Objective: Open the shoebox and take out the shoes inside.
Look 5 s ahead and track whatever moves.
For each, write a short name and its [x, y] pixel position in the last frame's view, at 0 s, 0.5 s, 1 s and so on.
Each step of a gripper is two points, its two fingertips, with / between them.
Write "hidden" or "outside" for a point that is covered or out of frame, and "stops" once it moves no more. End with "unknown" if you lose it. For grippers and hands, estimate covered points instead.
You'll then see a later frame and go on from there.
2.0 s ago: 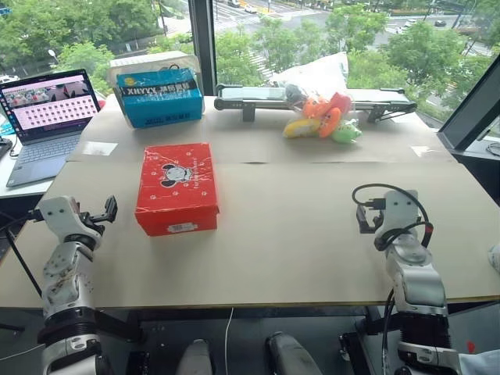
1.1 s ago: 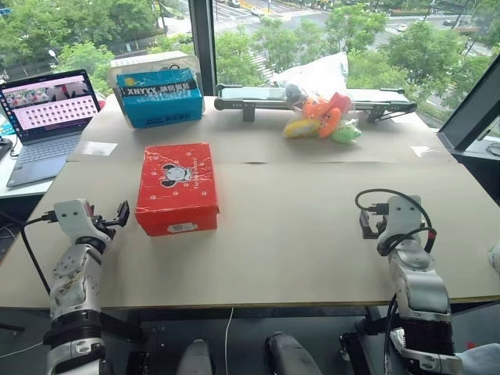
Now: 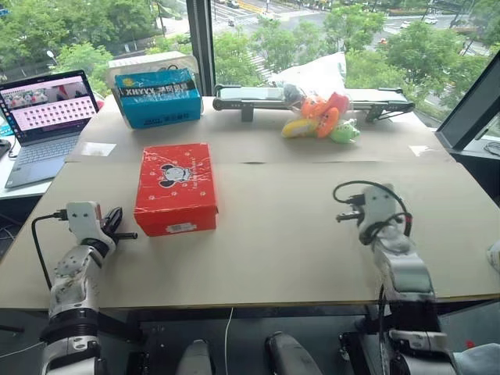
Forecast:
red shoebox with hinged lid: [177, 190] [187, 188] [187, 188] [223, 198] [247, 205] [265, 211] [274, 211] [274, 211] [273, 211] stops
left gripper: [119, 207]/[122, 208] [151, 196]/[152, 198] [152, 196]/[154, 198] [186, 203]/[187, 206] [207, 208]/[208, 211] [225, 211]/[226, 215] [224, 210]/[225, 213] [201, 205]/[202, 207] [184, 213]/[184, 215] [175, 227]/[175, 230] [178, 229]/[178, 232]
right gripper: [357, 198]/[361, 198] [249, 195]/[252, 192] [230, 201]/[232, 198] [262, 215]/[265, 212] [283, 226]/[285, 223] [299, 236]/[301, 233] [313, 235]/[315, 232] [329, 234]/[331, 230] [357, 218]/[364, 214] [341, 216]/[360, 205] [319, 214]/[329, 206]

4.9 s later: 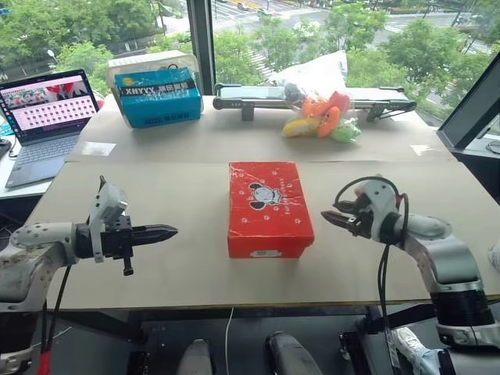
red shoebox with hinged lid: [269, 211] [269, 211] [270, 202] [250, 201] [240, 206] [241, 209] [241, 209] [241, 209] [241, 209] [241, 212] [244, 221]
left gripper: [177, 230]/[177, 232] [179, 227]/[179, 230] [177, 228]/[177, 231] [148, 213]/[148, 217] [115, 200]/[115, 203] [147, 217]/[147, 220] [166, 218]/[166, 221] [170, 216]/[170, 219] [172, 214]/[172, 217] stops
right gripper: [321, 213]/[334, 205] [309, 216]/[312, 213] [309, 189]/[310, 184] [241, 177]/[243, 173] [202, 177]/[203, 174] [233, 175]/[235, 173] [254, 192]/[260, 184] [259, 203]/[271, 192] [257, 207]/[272, 197] [259, 210]/[270, 202] [265, 208]/[270, 203]

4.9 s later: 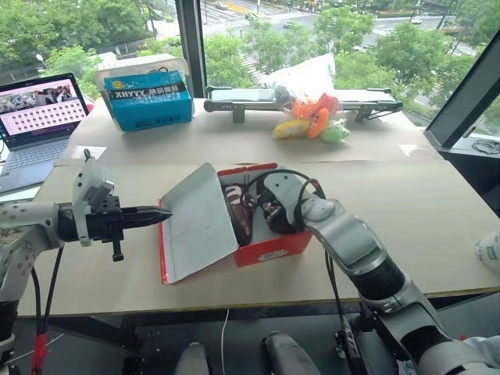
red shoebox with hinged lid: [244, 220] [244, 222] [248, 218] [253, 217] [258, 218] [258, 218] [253, 218] [256, 218] [261, 218] [259, 218] [254, 218]
brown shoe with white laces: [277, 205] [277, 207] [279, 187] [280, 185] [294, 183] [337, 167] [344, 191] [346, 196] [347, 197] [342, 196] [335, 196]
brown shoe with white laces: [238, 214] [238, 216] [244, 210] [248, 209] [250, 212] [251, 212] [247, 212] [250, 212] [255, 212] [252, 212] [248, 212]
left gripper: [172, 212]/[172, 215] [173, 211]/[173, 214] [174, 209]/[174, 213] [175, 208]/[175, 211] [176, 207]/[176, 210] [177, 208]/[177, 211] [184, 209]/[184, 212] [189, 209]/[189, 213] [194, 209]/[194, 213] stops
right gripper: [265, 209]/[270, 204] [266, 205]/[270, 201] [272, 185]/[277, 181] [276, 182]/[280, 177] [296, 178]/[298, 173] [341, 161]/[343, 156] [349, 190]/[351, 185] [308, 187]/[310, 182] [254, 176]/[256, 171] [247, 196]/[253, 188] [241, 204]/[247, 197]

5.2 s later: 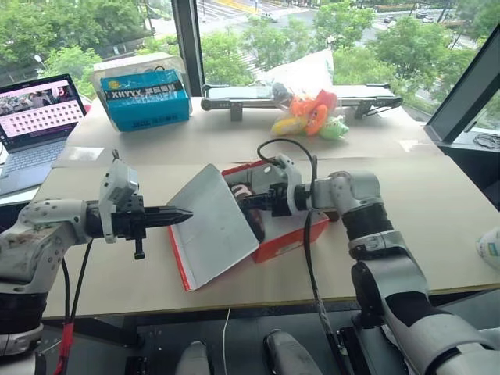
red shoebox with hinged lid: [252, 218] [252, 218] [259, 214] [261, 213] [264, 213] [264, 213] [264, 213] [264, 213] [264, 213] [266, 213] [269, 213]
brown shoe with white laces: [333, 195] [333, 195] [341, 196] [343, 196] [345, 196] [344, 195] [344, 195] [341, 194] [338, 193] [340, 195] [342, 197]
brown shoe with white laces: [247, 212] [249, 212] [266, 205] [277, 182] [289, 158] [377, 152] [392, 187] [383, 196] [381, 195] [383, 197] [386, 199]
left gripper: [193, 213]/[193, 216] [193, 210]/[193, 213] [194, 208]/[194, 211] [194, 208]/[194, 211] [194, 209]/[194, 212] [195, 210]/[195, 213] [196, 210]/[196, 213] [196, 209]/[196, 213] [197, 208]/[197, 212] [172, 209]/[173, 211] [136, 216]/[139, 216]
right gripper: [238, 205]/[243, 198] [242, 201]/[244, 197] [259, 193]/[260, 189] [273, 170]/[275, 165] [288, 146]/[289, 141] [372, 136]/[376, 132] [382, 172]/[386, 169] [373, 186]/[381, 182] [374, 184]/[391, 178] [375, 198]/[403, 191] [363, 227]/[398, 224]

